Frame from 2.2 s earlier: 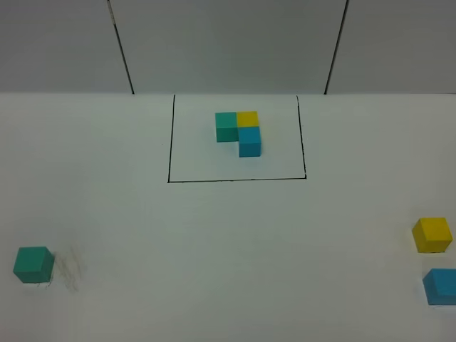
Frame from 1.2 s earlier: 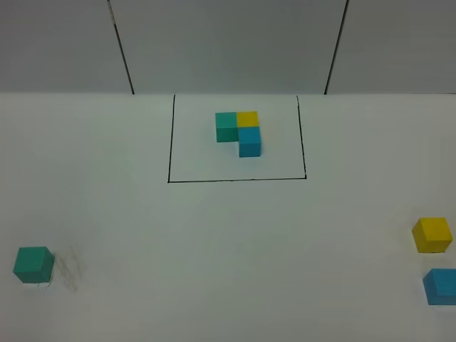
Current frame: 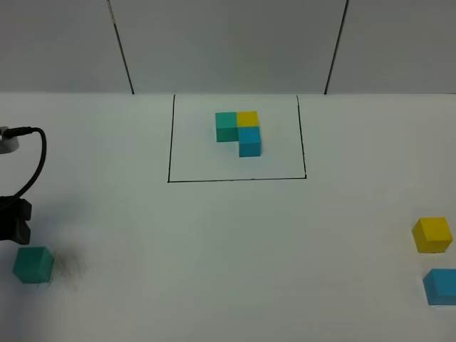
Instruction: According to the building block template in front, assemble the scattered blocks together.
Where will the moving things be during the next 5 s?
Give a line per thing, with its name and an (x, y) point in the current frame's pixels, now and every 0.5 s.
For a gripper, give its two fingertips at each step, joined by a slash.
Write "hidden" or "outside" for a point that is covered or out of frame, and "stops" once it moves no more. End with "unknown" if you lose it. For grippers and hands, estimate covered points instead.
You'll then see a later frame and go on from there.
green cube: (33, 265) (33, 265) (33, 265) (33, 265) (31, 260) (28, 254) (86, 239) (210, 213) (224, 231) (222, 237) (221, 237)
left gripper: (25, 243)/(0, 248) (49, 248)/(0, 253) (55, 259)/(3, 265) (50, 260)/(2, 265) (46, 259)/(4, 261) (43, 258)/(5, 257) (95, 248)/(71, 239) (209, 228)/(207, 206) (222, 245)/(223, 222) (222, 250)/(223, 223) (161, 192)/(171, 165)

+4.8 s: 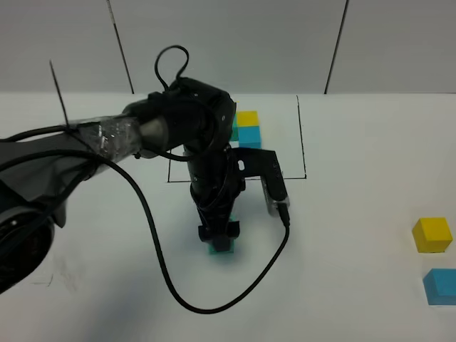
left gripper: (222, 249)/(224, 217) (96, 130)/(114, 108) outside outside outside outside outside outside outside outside outside

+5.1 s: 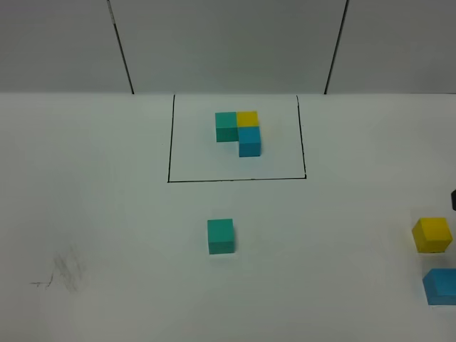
yellow cube: (432, 235) (432, 235) (432, 235) (433, 235) (434, 238) (344, 216) (282, 220) (257, 221) (246, 227) (244, 236) (243, 237)
right gripper: (455, 209)/(455, 205) (425, 202)/(455, 198) (414, 219)/(455, 215) (405, 235)/(455, 231) (419, 243)/(449, 228) (341, 231)/(347, 207) (282, 235)/(283, 211) (256, 236)/(257, 212) (246, 242)/(247, 218) (244, 250)/(244, 227) (268, 220)/(269, 195)

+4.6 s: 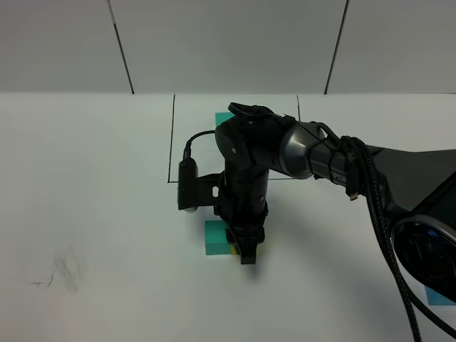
blue cube: (443, 286) (443, 286) (443, 286) (443, 286) (443, 286) (443, 286) (437, 277) (344, 290) (274, 316) (253, 294) (237, 276)
right gripper: (244, 252)/(244, 228) (271, 216)/(273, 191) (298, 181)/(302, 154) (446, 237)/(450, 235) (429, 277)/(455, 276) (416, 295)/(455, 293) (423, 284)/(455, 281) (331, 296)/(361, 294) (257, 318)/(291, 319) (236, 297)/(269, 297) (221, 280)/(253, 278)

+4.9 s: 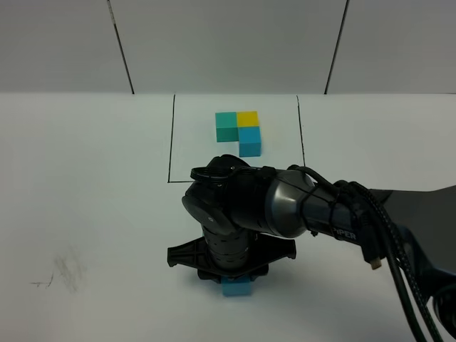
blue cube: (237, 278) (238, 271) (239, 264) (239, 263) (240, 260) stops
right gripper: (220, 281)/(253, 279) (222, 274)/(254, 273) (223, 266)/(255, 266) (224, 266)/(255, 266) (225, 265)/(256, 264) (223, 265)/(257, 264) (211, 265)/(265, 259) outside outside outside outside

